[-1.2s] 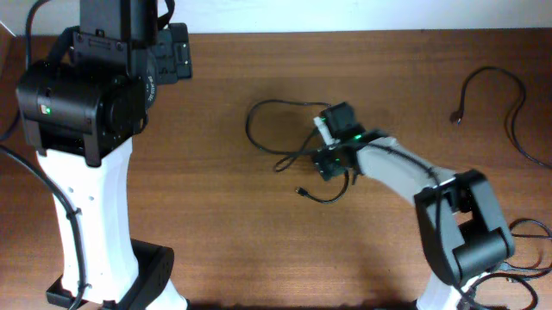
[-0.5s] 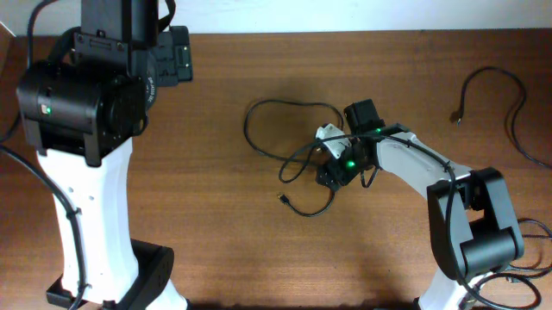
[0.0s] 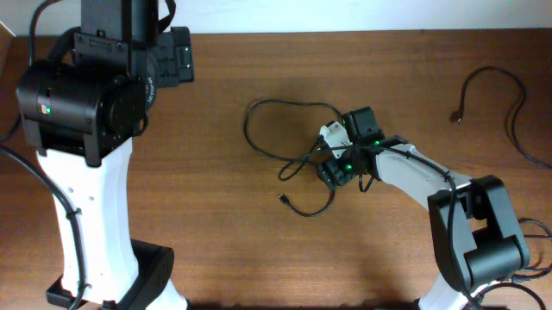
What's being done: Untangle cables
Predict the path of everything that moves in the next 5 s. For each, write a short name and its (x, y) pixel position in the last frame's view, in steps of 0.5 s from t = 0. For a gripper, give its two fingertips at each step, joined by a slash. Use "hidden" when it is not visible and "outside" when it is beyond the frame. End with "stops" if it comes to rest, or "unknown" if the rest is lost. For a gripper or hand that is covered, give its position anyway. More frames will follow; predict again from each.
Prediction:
black cable with two plugs: (296, 152) (296, 151) (317, 142) (401, 109) (398, 110) stops
robot's left gripper: (105, 49)/(173, 45) (113, 50)/(180, 47) (113, 51)/(180, 48) (113, 51)/(180, 48) (116, 52)/(182, 49) (116, 51)/(182, 48) (116, 51)/(182, 49) (117, 51)/(183, 49) (117, 52)/(183, 49) (117, 52)/(183, 49) (106, 32)/(177, 25)
robot's right gripper: (319, 176)/(343, 159) (322, 196)/(349, 173) (319, 162)/(319, 162) (408, 139)/(408, 139) (386, 136)/(386, 136) (388, 110)/(429, 107) (400, 117)/(434, 113) (406, 122)/(460, 106) (387, 185)/(435, 172) (392, 191)/(438, 182) (392, 191)/(438, 182)

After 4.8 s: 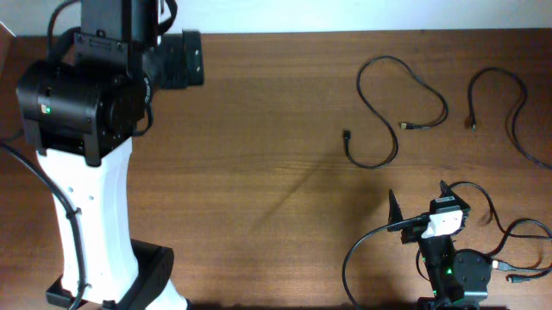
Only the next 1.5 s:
robot's left gripper: (122, 53)/(188, 51) (109, 93)/(175, 86) (149, 170)/(198, 170) (155, 191)/(199, 186)

